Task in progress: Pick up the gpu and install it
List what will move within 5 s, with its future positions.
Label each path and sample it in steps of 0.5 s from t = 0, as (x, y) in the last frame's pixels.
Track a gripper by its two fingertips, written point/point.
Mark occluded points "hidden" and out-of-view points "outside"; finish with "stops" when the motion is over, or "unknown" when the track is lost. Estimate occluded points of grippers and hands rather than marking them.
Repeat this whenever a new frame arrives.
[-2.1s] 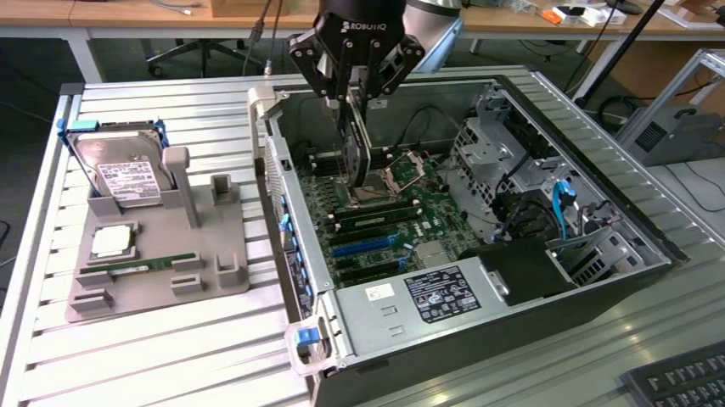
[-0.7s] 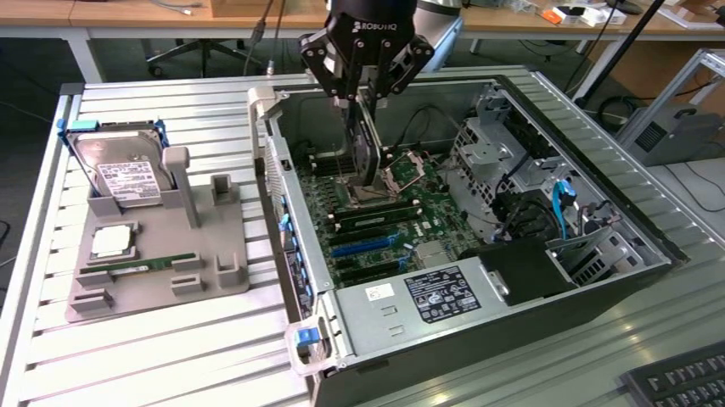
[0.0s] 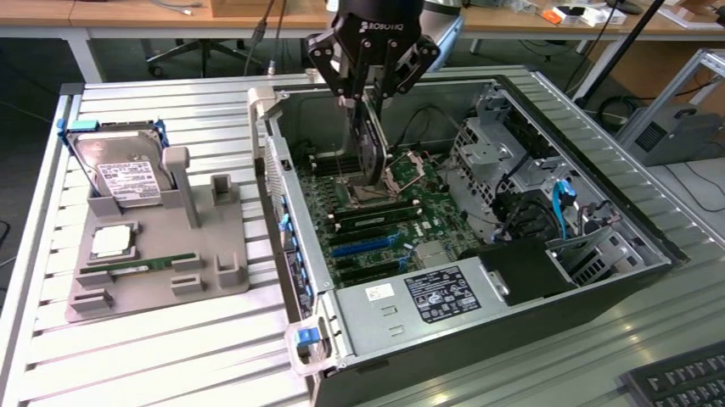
graphics card: (369, 135) (373, 135) (377, 134) (380, 134) (384, 134) (388, 133) (392, 132) (396, 132) (399, 132) (403, 131) (407, 131)
gripper: (370, 121)/(356, 122) (373, 120)/(359, 121) (377, 120)/(363, 121) (382, 120)/(368, 120) (387, 119)/(373, 120) (390, 119)/(377, 120) (394, 118)/(380, 119) (397, 118)/(384, 119) (402, 118)/(389, 118) (407, 117)/(393, 118) (410, 117)/(396, 118)

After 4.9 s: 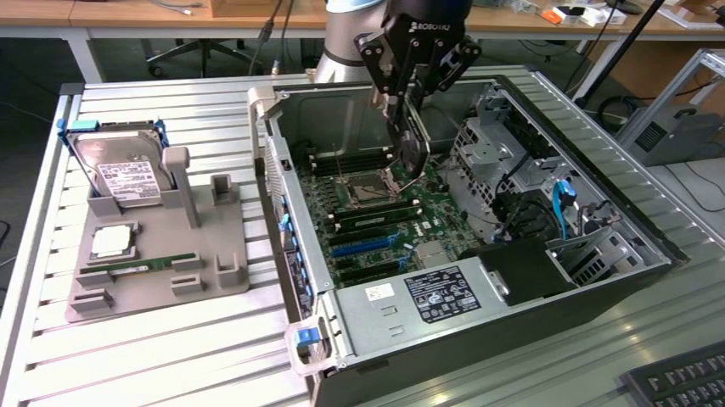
graphics card: (407, 131) (410, 131) (413, 130) (417, 130) (420, 129) (424, 129) (426, 130) (427, 132) stops
gripper: (409, 117)/(396, 118) (412, 117)/(399, 118) (416, 117)/(403, 117) (419, 116)/(406, 117) (424, 116)/(411, 117) (428, 116)/(415, 117) (430, 118)/(417, 119) (433, 120)/(421, 121) (435, 122)/(422, 122) stops

